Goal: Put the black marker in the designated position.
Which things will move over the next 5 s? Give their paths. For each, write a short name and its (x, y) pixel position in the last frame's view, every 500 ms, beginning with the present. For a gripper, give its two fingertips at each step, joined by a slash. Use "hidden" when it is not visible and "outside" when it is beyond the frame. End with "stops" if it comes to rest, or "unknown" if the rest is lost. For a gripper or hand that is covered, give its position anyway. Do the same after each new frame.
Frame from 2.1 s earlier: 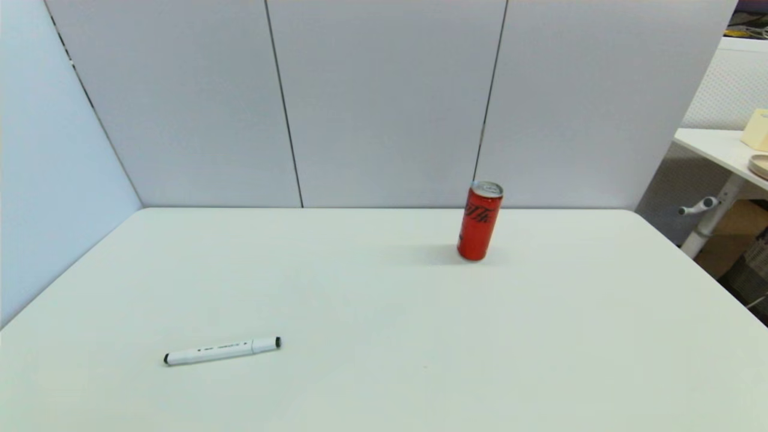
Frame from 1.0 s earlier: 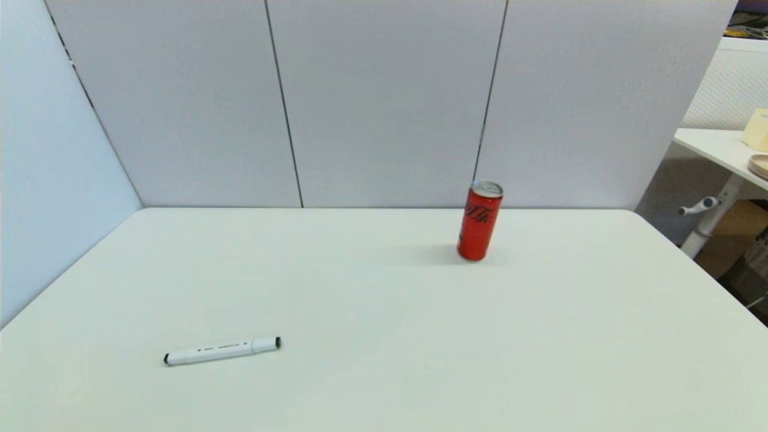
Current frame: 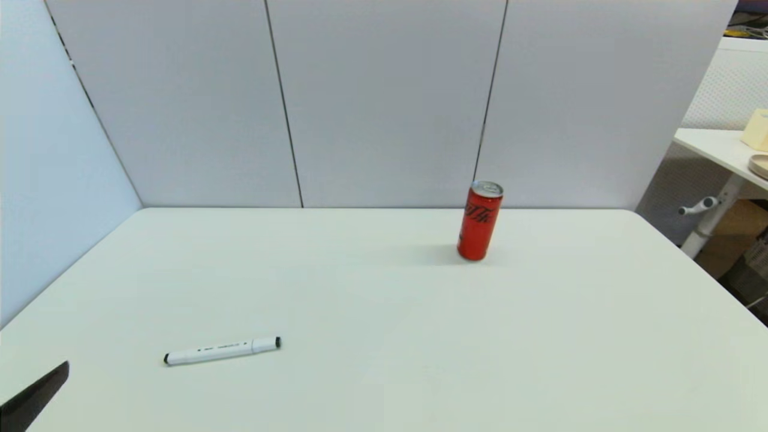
robot's left gripper: outside/(68, 364) (113, 242)/(169, 286) (220, 262)/(225, 318) (216, 303)/(199, 371) (217, 315)/(201, 383) (225, 313)/(214, 377) (229, 316)/(218, 380) (233, 319)/(221, 382) stops

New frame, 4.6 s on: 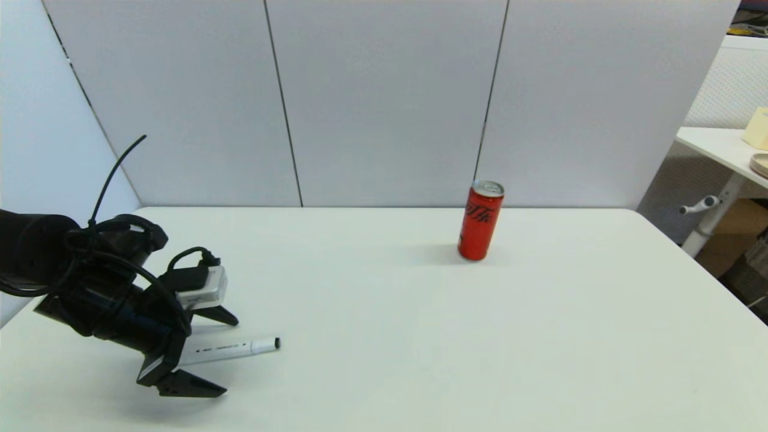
white marker with black ends: (223, 352) (223, 352) (223, 352) (223, 352) (245, 328) (273, 298) (300, 268) (339, 241) (374, 221) (391, 212) (394, 214)
robot's left gripper: (233, 326)/(222, 389) (232, 325)/(222, 387) (232, 325)/(222, 388) (233, 330)/(226, 373) (231, 346)/(230, 352) (236, 328)/(235, 334) (304, 266)/(305, 272) (360, 230)/(363, 234) (373, 216)/(378, 217) (393, 203)/(397, 202) (390, 210)/(395, 208)

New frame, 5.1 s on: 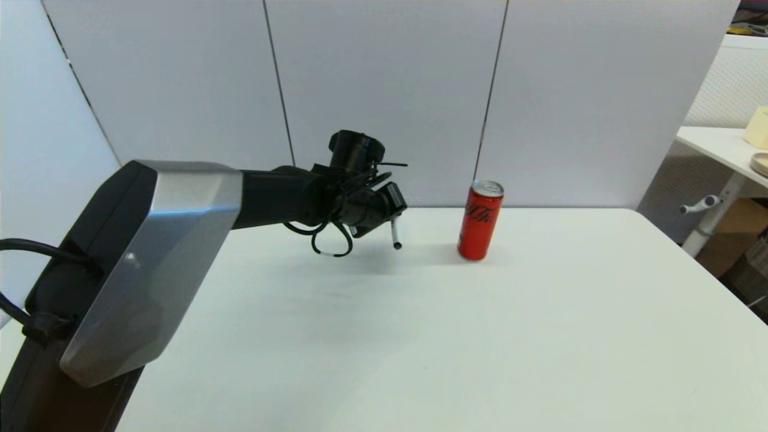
white marker with black ends: (394, 217) (392, 233) (392, 240) (399, 242) stops
robot's left gripper: (390, 215)/(395, 213) (389, 233)/(394, 231) (389, 237)/(393, 235) (382, 237)/(403, 228) (366, 220)/(399, 207) (295, 190)/(342, 192) (174, 201)/(234, 223) (33, 273)/(112, 317) (11, 376)/(93, 431) outside outside

